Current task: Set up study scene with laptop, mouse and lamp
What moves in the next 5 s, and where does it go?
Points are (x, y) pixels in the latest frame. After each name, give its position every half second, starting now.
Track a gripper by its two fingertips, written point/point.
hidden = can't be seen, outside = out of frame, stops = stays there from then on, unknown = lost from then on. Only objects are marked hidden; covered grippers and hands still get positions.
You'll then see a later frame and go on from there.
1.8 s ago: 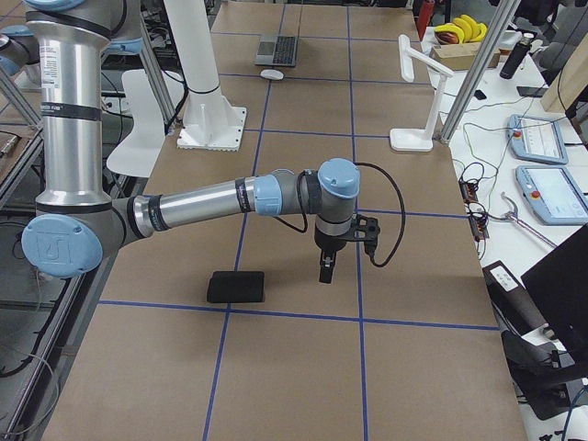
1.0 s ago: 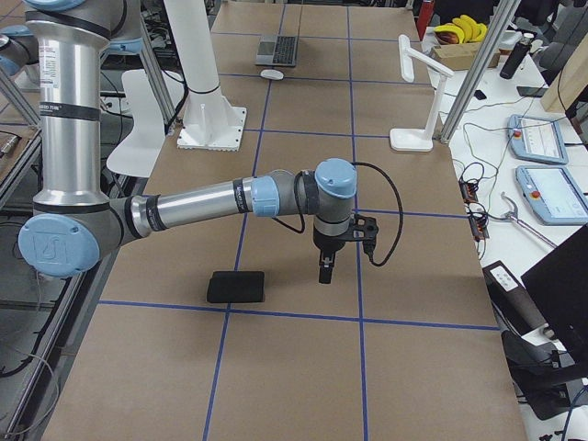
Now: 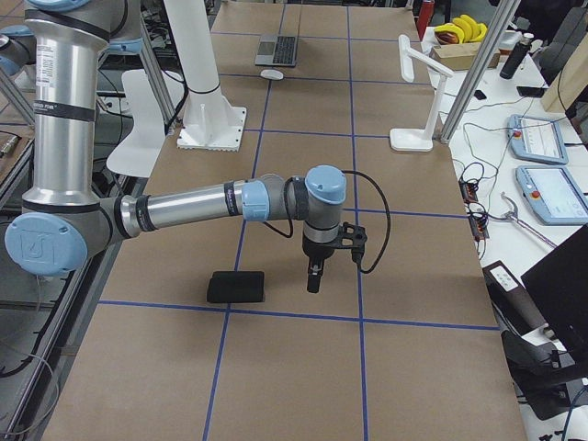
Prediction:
grey laptop: (278, 49) (278, 49) (278, 49) (278, 49) (278, 49) (278, 49) (279, 49) (280, 48) (281, 48) (285, 49) (293, 52)
robot's left gripper: outside outside outside (297, 1)/(312, 1) (298, 8)/(314, 8) (298, 15)/(314, 16) (295, 19)/(311, 22) (295, 23)/(306, 25) (299, 25)/(300, 25) (302, 27)/(303, 27) (309, 29)/(310, 29)
robot's right gripper: (317, 263)/(313, 291) (304, 257)/(300, 286) (297, 256)/(291, 284) (294, 256)/(288, 285) (292, 256)/(285, 284) (290, 255)/(283, 284) (290, 254)/(283, 283) (290, 254)/(284, 282) (288, 254)/(282, 283) (287, 255)/(280, 284) (283, 254)/(276, 283)

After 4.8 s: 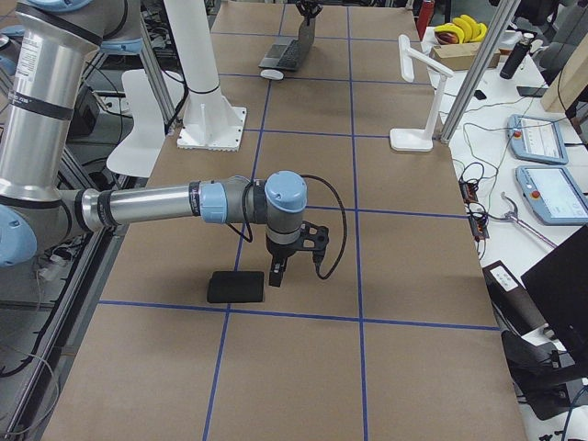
grey laptop: (289, 51) (298, 53) (306, 56) (314, 59) (318, 63) (318, 70) (317, 78) (317, 87) (319, 99) (329, 107) (340, 114)
robot's left gripper: (306, 28)/(307, 28) (314, 30)/(315, 30) (324, 29)/(325, 29) (332, 29)/(333, 29) (337, 31)/(338, 31) (338, 35)/(339, 36) (337, 42)/(338, 42) (335, 53)/(336, 54) (342, 65)/(344, 65) (353, 73)/(354, 73) (362, 79)/(363, 79)
robot's right gripper: (284, 254)/(277, 283) (281, 254)/(274, 283) (275, 251)/(267, 280) (273, 250)/(265, 279) (273, 250)/(265, 279) (272, 251)/(264, 280) (271, 253)/(262, 281) (268, 254)/(259, 283) (266, 254)/(257, 283) stops

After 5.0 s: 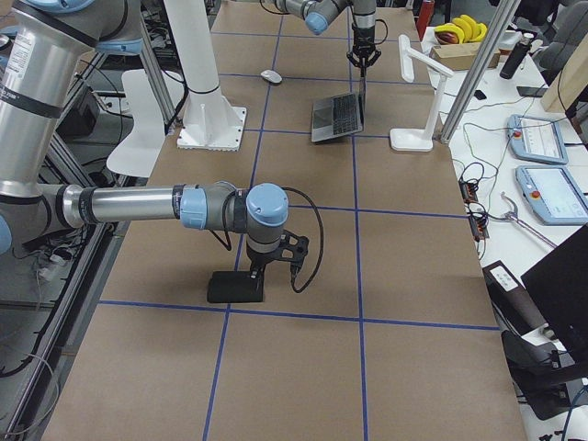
robot's left gripper: (361, 78)/(362, 78) (365, 85)/(366, 85) (363, 94)/(364, 94) (361, 97)/(363, 96) (356, 96)/(367, 94) (349, 84)/(370, 81) (335, 64)/(354, 64) (325, 45)/(341, 49) (326, 27)/(337, 33) (323, 17)/(329, 25) (317, 11)/(320, 19)
robot's right gripper: (265, 257)/(255, 286) (264, 258)/(254, 286) (264, 258)/(253, 287) (264, 258)/(253, 287) (264, 258)/(254, 287) (264, 259)/(253, 287) (265, 258)/(254, 287) (267, 260)/(257, 289) (276, 264)/(267, 293) (273, 272)/(262, 301) (268, 275)/(256, 304)

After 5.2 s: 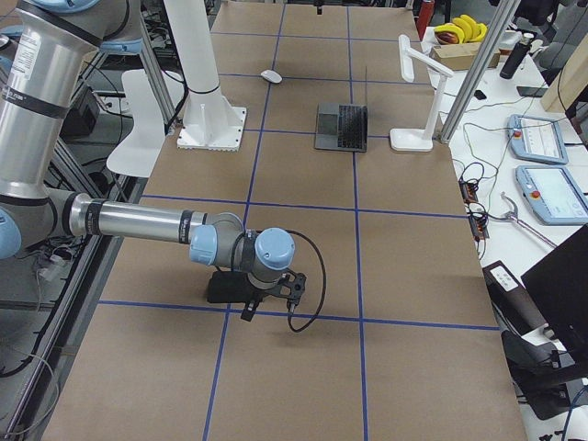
robot's left gripper: (315, 9)/(318, 17) (312, 8)/(314, 15) (312, 7)/(314, 15) (311, 6)/(312, 13) (311, 3)/(311, 11) (311, 1)/(310, 9) stops
robot's right gripper: (259, 284)/(248, 313) (248, 296)/(239, 326) (247, 285)/(239, 315) (244, 281)/(236, 310) (237, 283)/(230, 312) (236, 279)/(229, 308) (234, 278)/(228, 307) (233, 278)/(227, 306) (232, 278)/(227, 305) (230, 285)/(227, 300) (229, 291)/(229, 292)

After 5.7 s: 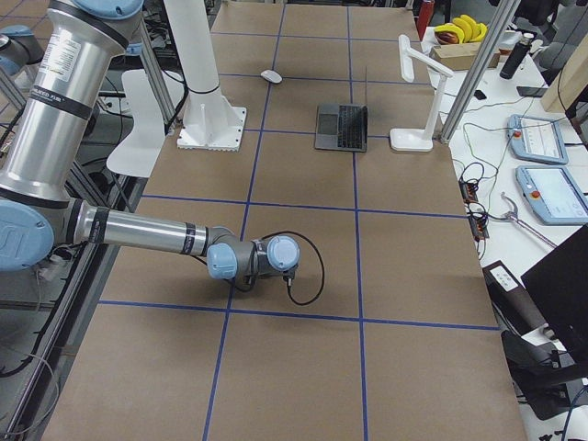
black mouse pad: hidden (281, 237) (293, 219) (307, 198) (313, 183) (315, 170) (316, 158) (317, 154) (316, 159) stops
robot's left gripper: outside/(310, 4) outside/(311, 4) outside/(312, 4) outside/(314, 1) outside outside outside outside outside outside outside
robot's right gripper: (245, 265)/(245, 265) (264, 231)/(264, 231) (280, 213)/(280, 214) (295, 194)/(295, 195) (305, 167)/(305, 167) (305, 154)/(305, 155) (307, 145)/(307, 145) (311, 135)/(310, 146) (315, 132)/(314, 151) (319, 145)/(317, 164) (325, 168)/(324, 187)

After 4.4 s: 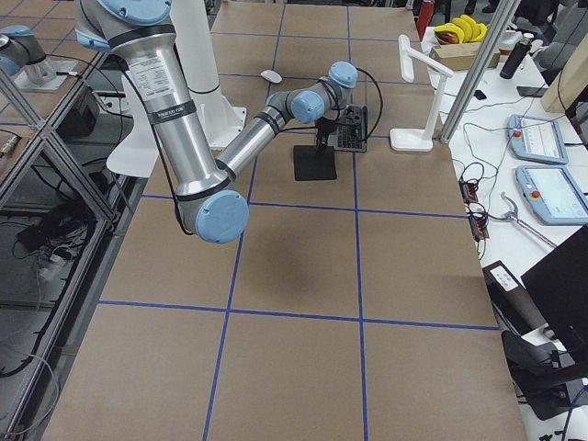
robot's left gripper: outside outside outside (323, 2)/(327, 9) (313, 21)/(313, 31) (303, 37)/(300, 48) (293, 51)/(286, 62) (289, 60)/(281, 70) (287, 65)/(278, 73) (278, 69)/(269, 76) (273, 72)/(263, 80)
robot's right gripper: (318, 141)/(316, 160) (323, 162)/(321, 181) (332, 179)/(331, 199) (330, 200)/(331, 221) (322, 225)/(324, 248) (316, 241)/(320, 265) (313, 245)/(319, 269) stops

